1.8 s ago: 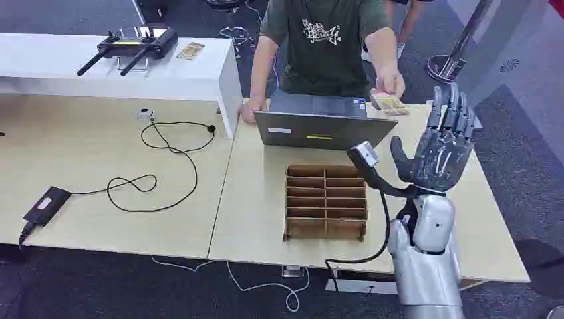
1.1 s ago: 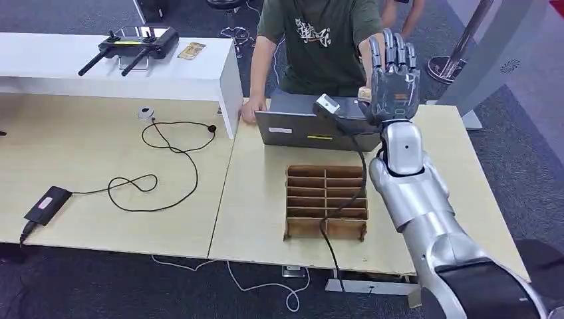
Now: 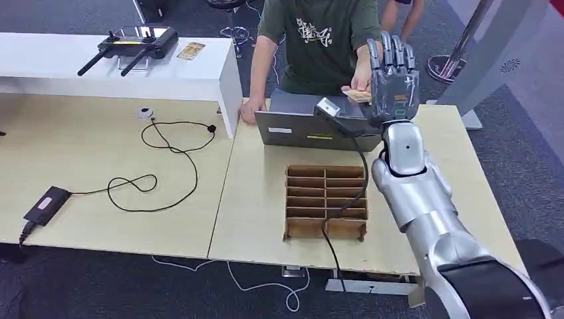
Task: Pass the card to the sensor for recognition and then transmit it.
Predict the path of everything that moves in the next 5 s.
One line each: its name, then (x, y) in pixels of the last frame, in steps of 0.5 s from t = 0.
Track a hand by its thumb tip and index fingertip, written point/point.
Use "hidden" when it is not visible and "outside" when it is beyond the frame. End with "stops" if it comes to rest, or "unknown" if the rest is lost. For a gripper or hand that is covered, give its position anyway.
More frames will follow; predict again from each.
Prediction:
yellow card: (362, 96) (364, 97) (366, 93) (369, 84) (373, 81) (374, 82) (379, 84) (390, 87) (398, 89) (404, 91) (408, 96)
robot hand: (362, 105)/(370, 40) (363, 105)/(370, 42) (364, 100)/(369, 52) (366, 89)/(368, 68) (368, 85)/(370, 74) (368, 85)/(371, 75) (375, 85)/(382, 75) (393, 86)/(404, 77) (406, 86)/(415, 79) (412, 89)/(421, 83) (416, 94)/(425, 87)
human hand on the left: (265, 109)/(255, 122) (265, 109)/(255, 122) (265, 109)/(255, 122) (265, 109)/(255, 122) (265, 109)/(255, 122) (263, 109)/(254, 122) (263, 109)/(254, 122) (268, 105)/(260, 114) (272, 103)/(265, 110) (272, 102)/(265, 108) (271, 97)/(263, 104)

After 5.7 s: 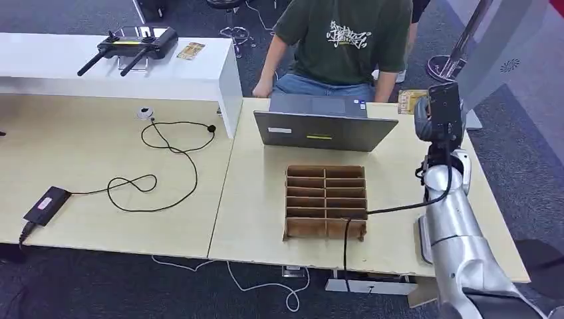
yellow card: (415, 101) (421, 106) (430, 114) (438, 122) (452, 131) (461, 141) (467, 146) (474, 150) (483, 159) (489, 171) (499, 190)
robot hand: (422, 100)/(432, 93) (429, 105)/(438, 99) (437, 113)/(446, 106) (445, 121)/(455, 115) (460, 131)/(469, 125) (469, 141)/(479, 135) (476, 147)/(486, 141) (484, 151)/(493, 145) (492, 160)/(502, 155) (500, 173)/(510, 167) (510, 193)/(520, 188)
human hand on the left: (270, 92)/(262, 98) (269, 104)/(262, 111) stops

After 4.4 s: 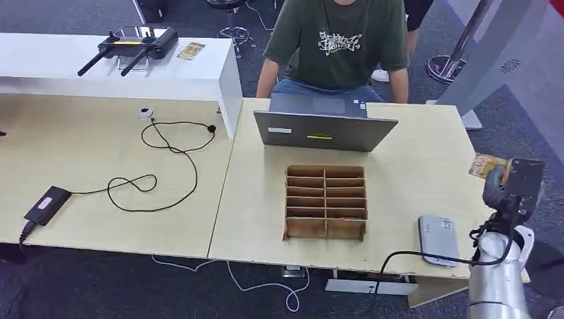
yellow card: (487, 167) (497, 186) (508, 208) (501, 217) (485, 219) (480, 220) (481, 230) (466, 242) (455, 245) (456, 240) (458, 236)
robot hand: (498, 169)/(508, 163) (508, 189)/(518, 183) (518, 211)/(529, 206) (510, 220)/(521, 215) (492, 220)/(504, 215) (487, 221)/(498, 216) (488, 231)/(499, 226) (474, 244)/(485, 239) (462, 246)/(473, 241) (463, 241)/(474, 235) (465, 236)/(475, 230)

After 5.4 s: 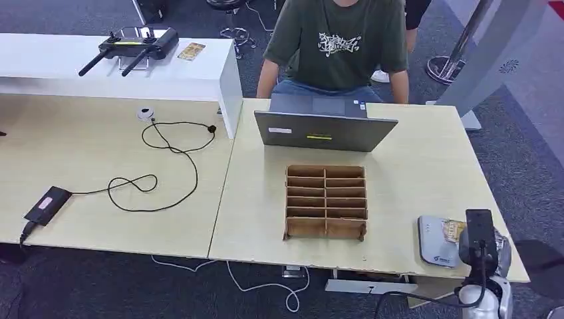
yellow card: (459, 232) (469, 224) (478, 216) (476, 213) (474, 210) (471, 196) (465, 177) (457, 158) (451, 141) (444, 125) (431, 112)
robot hand: (466, 232)/(476, 226) (471, 224)/(484, 218) (476, 217)/(492, 210) (471, 213)/(486, 206) (468, 210)/(482, 203) (467, 197)/(480, 191) (462, 178)/(475, 171) (455, 159)/(467, 153) (449, 144)/(460, 136) (442, 128)/(454, 119) (428, 115)/(439, 106)
human hand on the right: outside outside outside outside (384, 102)/(391, 105) (379, 99)/(384, 104) (375, 102)/(375, 108) (374, 108)/(370, 113) (372, 108)/(369, 113) stops

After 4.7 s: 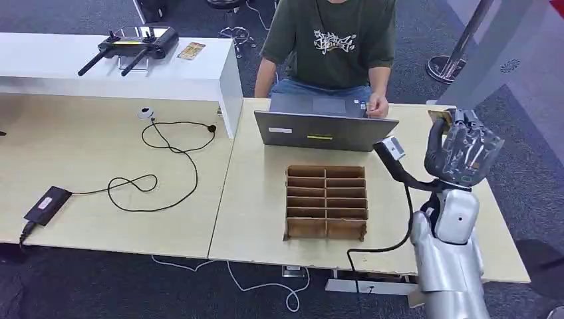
yellow card: (441, 118) (423, 108) (405, 97) (387, 86) (387, 85) (375, 81) (313, 67) (252, 54) (217, 52) stops
robot hand: (440, 122)/(451, 113) (421, 111)/(431, 102) (402, 100)/(411, 91) (383, 90)/(391, 80) (383, 89)/(392, 78) (382, 90)/(393, 74) (376, 98)/(395, 62) (370, 106)/(397, 51) (370, 106)/(397, 51) (377, 107)/(409, 52) (390, 117)/(428, 65)
human hand on the right: (370, 108)/(368, 113) (373, 100)/(368, 108) (376, 93)/(369, 103) (379, 86)/(369, 98) (379, 85)/(371, 97) (370, 82)/(363, 94) (318, 69)/(313, 77) (267, 56)/(264, 60) (245, 52)/(238, 48) (327, 4)/(330, 0) (340, 1)/(345, 0)

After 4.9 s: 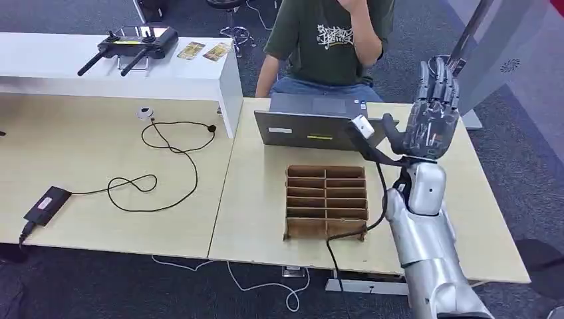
robot hand: (387, 115)/(424, 63) (402, 125)/(445, 75) (420, 142)/(466, 96) (429, 162)/(481, 119) (434, 181)/(487, 142) (438, 201)/(489, 162) (433, 217)/(481, 178) (428, 233)/(474, 193) (415, 246)/(456, 203) (397, 246)/(425, 198) (385, 243)/(405, 194)
human hand on the right: (338, 1)/(344, 0) (346, 3)/(349, 0) (333, 2)/(339, 0) (337, 12)/(336, 8) (369, 90)/(369, 96) (376, 109)/(373, 116) (374, 110)/(373, 117) stops

